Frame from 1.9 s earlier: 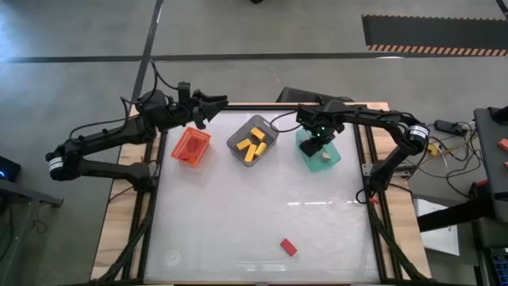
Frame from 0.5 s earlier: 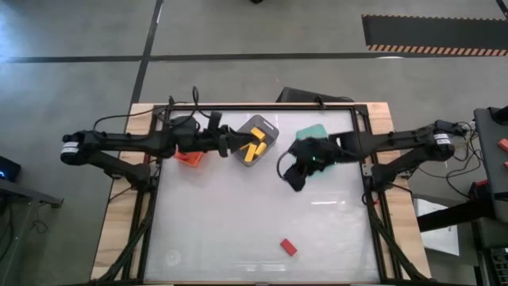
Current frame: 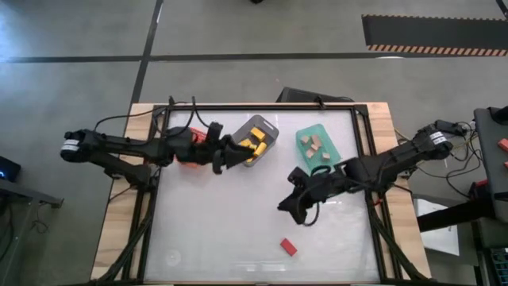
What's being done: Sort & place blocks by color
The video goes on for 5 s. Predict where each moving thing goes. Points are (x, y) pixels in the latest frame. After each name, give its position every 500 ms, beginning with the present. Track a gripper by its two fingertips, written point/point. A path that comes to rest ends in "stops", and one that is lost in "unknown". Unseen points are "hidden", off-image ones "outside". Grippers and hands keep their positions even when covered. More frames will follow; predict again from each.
red block: (288, 247) (288, 247) hidden hidden hidden hidden (270, 211) (267, 188) (265, 176) stops
robot's left gripper: (254, 150)/(253, 154) (246, 186)/(242, 192) (244, 189)/(241, 196) (244, 190)/(241, 197) (244, 190)/(241, 197) (244, 190)/(241, 197) (245, 176)/(243, 183) (247, 164)/(246, 173) (258, 169)/(258, 178) (262, 162)/(263, 173) (264, 165)/(265, 177)
robot's right gripper: (278, 208)/(280, 205) (284, 240)/(286, 237) (291, 252)/(297, 246) (288, 255)/(297, 244) (288, 253)/(293, 246) (285, 250)/(289, 244) (276, 221)/(278, 214) (266, 197)/(265, 190) (265, 181)/(263, 175) stops

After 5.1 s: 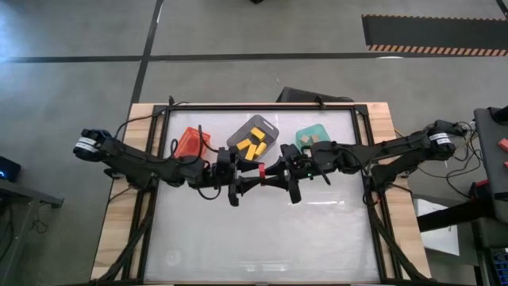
red block: (262, 174) (263, 175) (248, 158) (231, 147) (215, 144) (201, 142) (198, 145) stops
robot's left gripper: (264, 165)/(265, 176) (265, 168)/(266, 175) (262, 157)/(264, 163) (202, 137)/(208, 139) (192, 138)/(197, 140) (190, 140)/(198, 143) (209, 146)/(214, 151) (216, 185)/(215, 191) (215, 193)/(214, 198) (212, 188)/(211, 192) (207, 182)/(206, 186)
robot's right gripper: (261, 181)/(261, 174) (261, 181)/(260, 175) (266, 179)/(266, 166) (271, 162)/(274, 150) (271, 159)/(275, 148) (271, 159)/(275, 149) (273, 164)/(275, 152) (276, 165)/(278, 154) (281, 164)/(283, 154) (293, 160)/(296, 151) (318, 156)/(318, 146)

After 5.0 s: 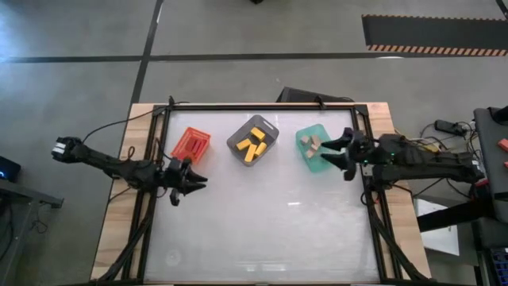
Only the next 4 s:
robot's left gripper: (207, 182)/(206, 186) (203, 157)/(203, 160) (194, 151)/(193, 155) stops
robot's right gripper: (318, 156)/(318, 146) (325, 160)/(325, 150) (320, 169)/(319, 160) stops

